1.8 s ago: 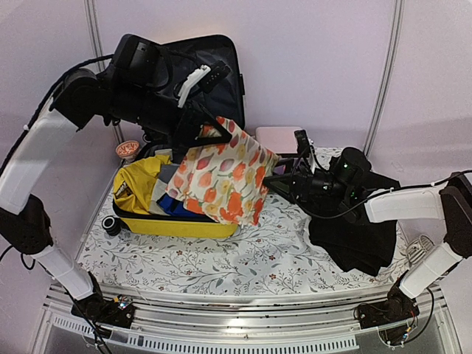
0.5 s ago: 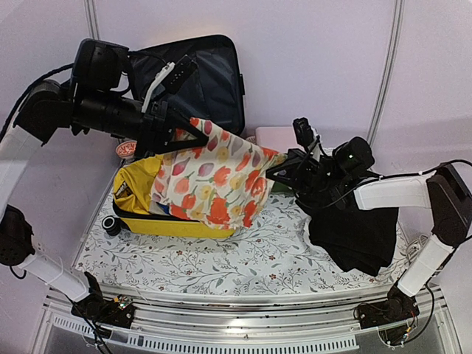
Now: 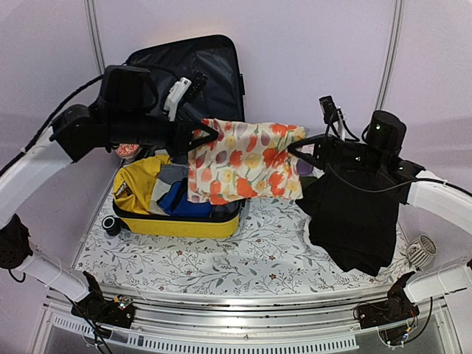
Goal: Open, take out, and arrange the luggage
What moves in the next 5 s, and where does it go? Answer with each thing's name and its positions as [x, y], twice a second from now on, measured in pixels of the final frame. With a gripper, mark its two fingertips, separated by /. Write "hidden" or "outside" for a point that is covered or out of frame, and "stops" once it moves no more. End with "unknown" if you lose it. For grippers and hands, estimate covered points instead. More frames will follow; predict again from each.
floral cloth: [246, 160] [300, 174] [347, 189] [362, 197] stops
robot's left gripper: [216, 134]/[216, 134] [278, 133]/[278, 133] [329, 157]/[329, 157] [340, 175]/[340, 175] [321, 167]/[334, 170] [249, 105]/[276, 110] [119, 162]/[146, 154] [105, 191]/[129, 180] [124, 187]/[125, 186] [109, 163]/[110, 162] [91, 191]/[113, 176]
robot's right gripper: [289, 147]/[289, 147] [338, 155]/[338, 155] [391, 182]/[392, 183] [399, 187]/[400, 188] [386, 174]/[413, 186] [365, 145]/[393, 154] [326, 147]/[351, 152] [322, 145]/[346, 149] [317, 145]/[340, 149] [258, 165]/[278, 164] [240, 170]/[259, 167]

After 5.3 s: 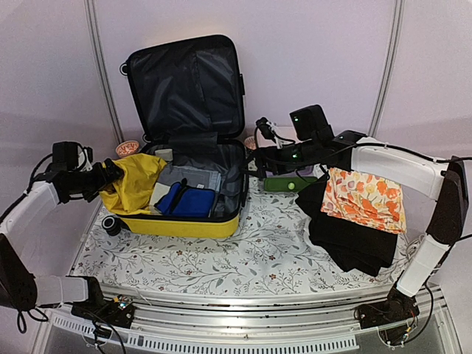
yellow garment: [134, 184] [134, 183] [134, 181] [161, 140] [210, 153] [223, 171] [234, 178] [280, 180] [326, 182] [343, 176] [345, 164]
robot's left gripper: [104, 187]/[123, 172] [108, 186]/[126, 171] [114, 176]/[114, 175] [143, 120]/[143, 120] [186, 126]/[187, 127] [209, 149]/[210, 150] [214, 152]/[214, 154] [234, 147]/[235, 149] [293, 151]/[293, 152] [321, 151]/[321, 152] [309, 126]/[309, 128]
robot's right gripper: [240, 170]/[259, 167] [239, 169]/[258, 166] [239, 169]/[258, 166] [226, 160]/[240, 152] [260, 139]/[273, 121] [283, 157]/[292, 132] [278, 183]/[278, 170] [308, 168]/[308, 167] [370, 173]/[370, 173] [389, 162]/[390, 162] [390, 131]/[391, 131]

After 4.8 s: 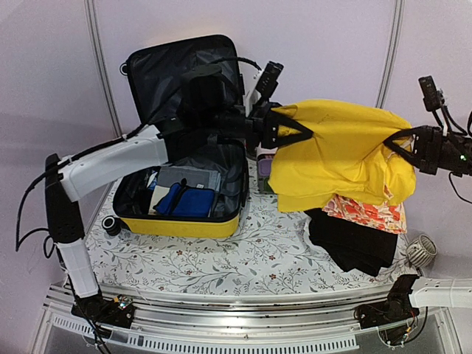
yellow garment: [341, 154] [355, 184] [373, 209] [360, 196] [357, 192] [357, 193] stops
robot's left gripper: [311, 130]/[310, 132] [321, 150]/[320, 152] [345, 173]/[345, 174] [332, 160]/[333, 161] [317, 149]/[328, 158] [290, 104]/[309, 113] [266, 110]/[287, 118] [202, 126]/[226, 127] [152, 151]/[170, 147] [161, 189]/[179, 184] [180, 194]/[182, 193]
robot's right gripper: [384, 137]/[385, 137] [407, 167]/[407, 167] [409, 189]/[409, 189] [382, 162]/[384, 162] [370, 150]/[395, 153] [377, 116]/[401, 118] [342, 147]/[342, 147] [357, 161]/[357, 161] [337, 137]/[337, 138] [319, 144]/[320, 145] [316, 146]/[317, 147]

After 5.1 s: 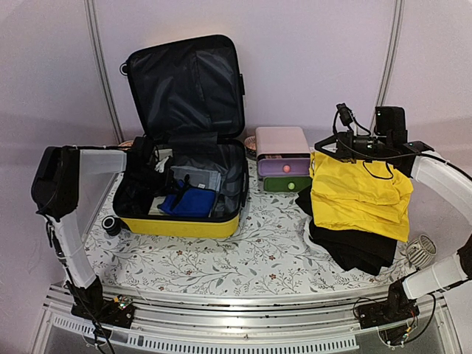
blue pouch: [188, 200] [184, 193] [180, 187] [180, 185] [184, 188] [183, 158] [208, 136] [227, 124] [246, 130] [287, 146] [339, 171]
robot's left gripper: [181, 192]/[181, 192] [166, 170]/[167, 170] [166, 173]/[171, 169] [172, 176]/[176, 174] [179, 183]/[183, 180] [181, 151]/[181, 151] [209, 133]/[209, 132] [213, 107]/[213, 108] [232, 116]/[231, 116] [281, 133]/[281, 133] [335, 167]/[335, 167]
robot's right gripper: [316, 146]/[317, 147] [314, 147]/[315, 148] [303, 148]/[305, 150] [302, 148]/[304, 150] [302, 148]/[304, 150] [302, 149]/[304, 151] [282, 152]/[286, 153] [277, 147]/[272, 138] [273, 140]/[271, 136] [309, 134]/[309, 134] [360, 180]/[361, 180]

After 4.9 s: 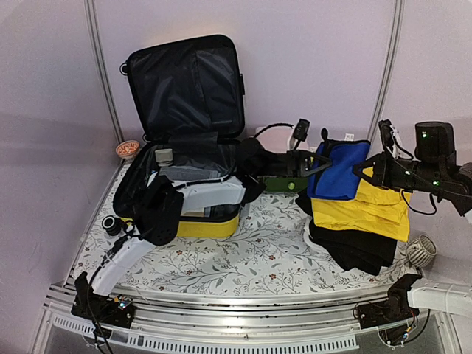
blue pouch: [339, 170] [341, 176] [344, 181] stops
grey and cream towel: [185, 192] [185, 192] [185, 192] [185, 192] [185, 191] [184, 189] [183, 189] [194, 181] [206, 172] [212, 168] [215, 189]
robot's left gripper: [331, 162]/[331, 162] [319, 163]/[327, 162] [233, 134]/[254, 134] [144, 177]/[157, 172] [157, 197]/[168, 190] [165, 178]/[165, 178] [165, 177]/[165, 177] [184, 167]/[184, 166] [214, 156]/[214, 156] [215, 151]/[215, 151] [244, 190]/[244, 190]
robot's right gripper: [353, 169]/[354, 170] [369, 185]/[371, 186] [369, 162]/[384, 167] [344, 131]/[353, 137] [340, 134]/[348, 140] [339, 136]/[346, 141] [338, 139]/[345, 145] [321, 148]/[327, 152] [309, 153]/[316, 157] [290, 158]/[297, 159] [279, 157]/[280, 130]

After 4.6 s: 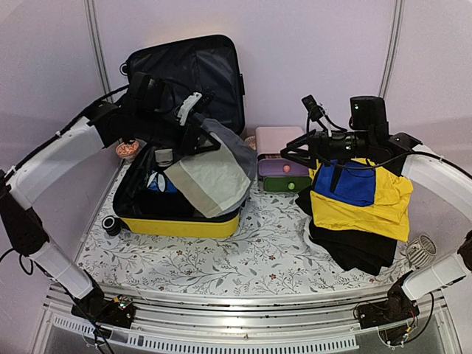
grey and cream towel: [214, 167] [215, 198] [217, 228] [229, 247] [232, 256] [231, 250] [229, 246] [249, 244] [282, 249] [283, 256] [288, 260]
robot's left gripper: [219, 147]/[219, 147] [240, 207]/[240, 207] [228, 227]/[228, 227] [233, 235]/[233, 236] [232, 232]/[232, 232] [233, 230]/[233, 230] [234, 230]/[234, 230] [243, 218]/[242, 220] [242, 224]/[242, 227] [235, 200]/[227, 238] [247, 204]/[241, 234]
robot's right gripper: [282, 154]/[288, 147] [281, 168]/[278, 133] [278, 212]/[260, 174] [260, 217]/[240, 188] [276, 236]/[254, 210] [272, 248]/[254, 220] [261, 235]/[257, 227] [277, 231]/[276, 229] [281, 226]/[281, 224] [286, 237]/[285, 235] [287, 241]/[286, 239]

